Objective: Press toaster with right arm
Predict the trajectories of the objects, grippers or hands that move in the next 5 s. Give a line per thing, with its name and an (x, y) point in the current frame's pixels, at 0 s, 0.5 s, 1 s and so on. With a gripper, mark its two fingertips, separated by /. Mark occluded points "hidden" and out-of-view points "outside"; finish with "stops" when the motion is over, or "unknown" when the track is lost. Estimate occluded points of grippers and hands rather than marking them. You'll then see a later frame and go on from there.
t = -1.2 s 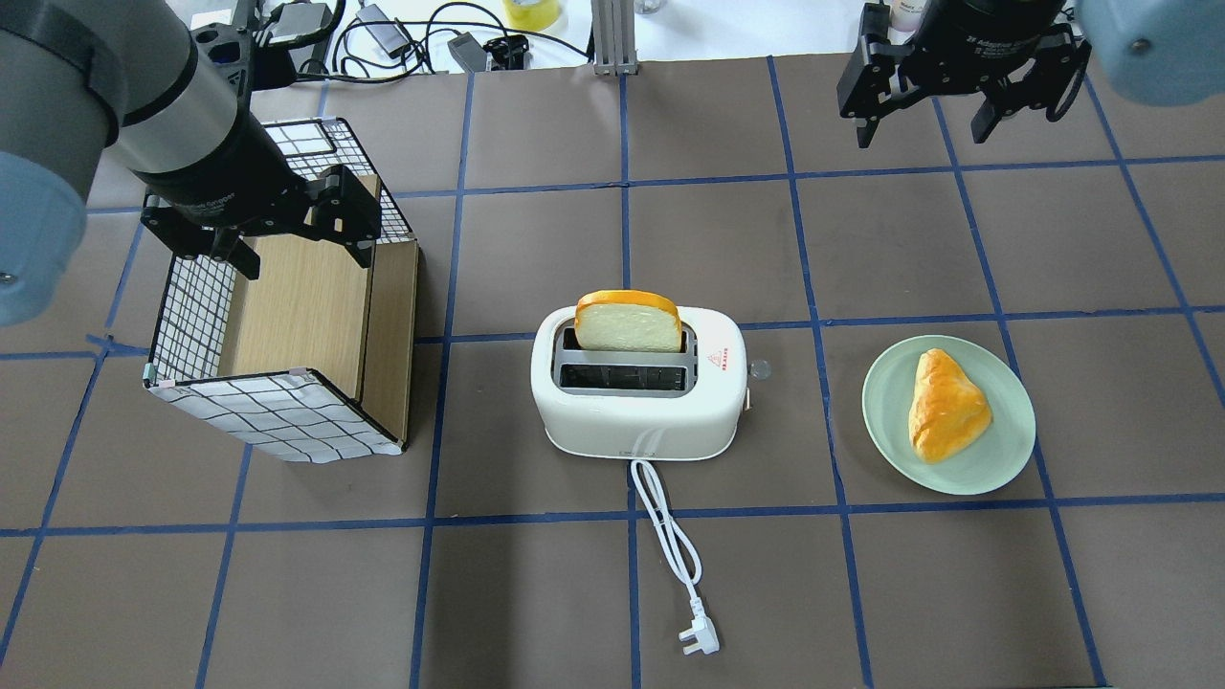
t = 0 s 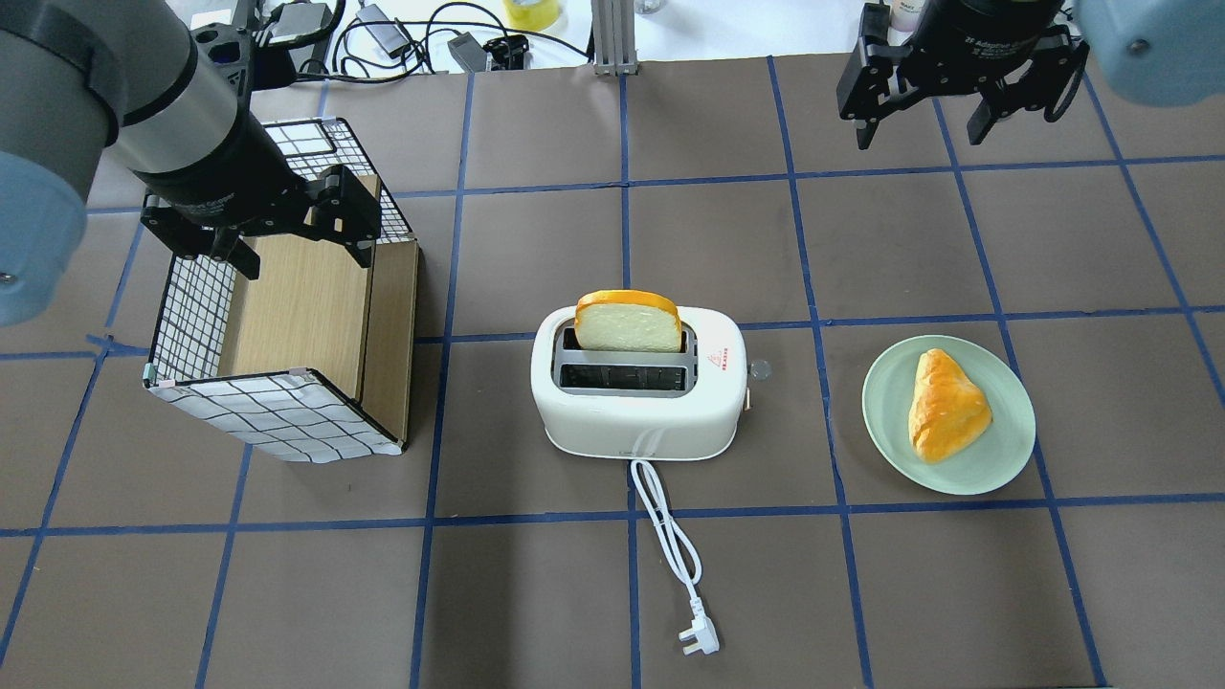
robot's right gripper: (866, 140)/(970, 136) (855, 165)/(931, 164) (844, 214)/(844, 214) (799, 282)/(800, 282) (773, 336)/(773, 336) (765, 354)/(765, 354) (762, 365)/(762, 365) (760, 374)/(760, 374) (761, 374)/(761, 374) (775, 343)/(775, 343) (831, 279)/(831, 279)

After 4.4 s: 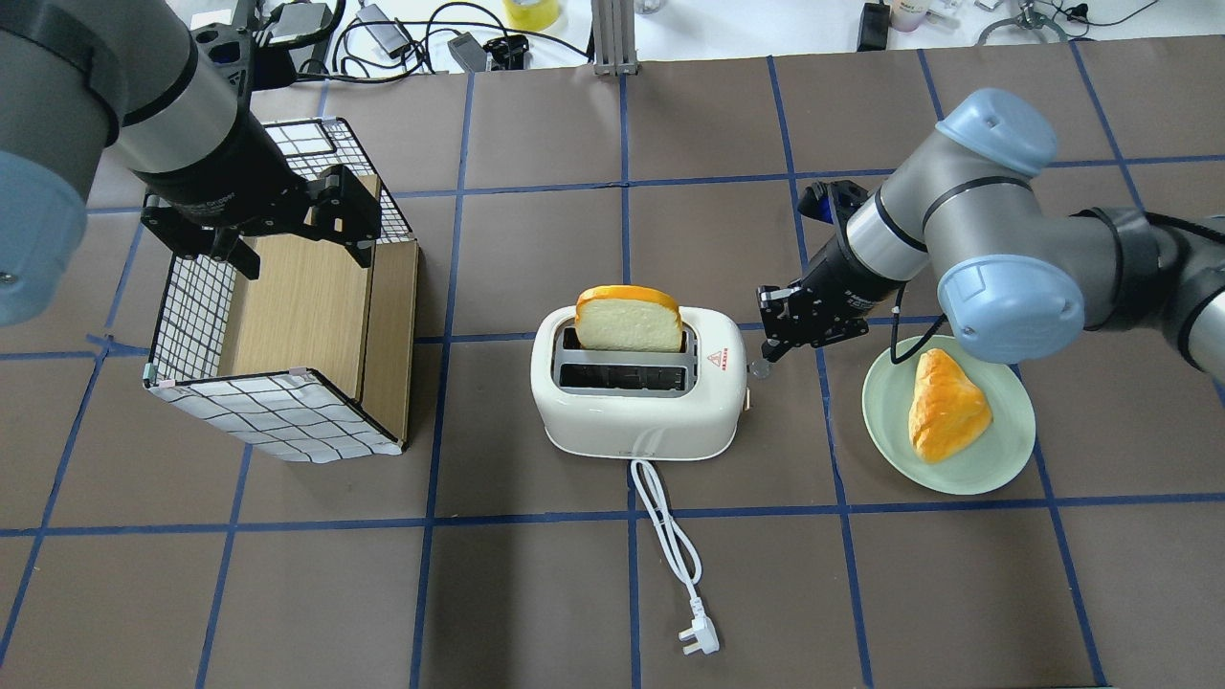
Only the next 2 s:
robot's right gripper: (769, 355)/(769, 355) (812, 298)/(812, 299) (901, 212)/(904, 212) (927, 149)/(980, 146) (890, 109)/(996, 105)

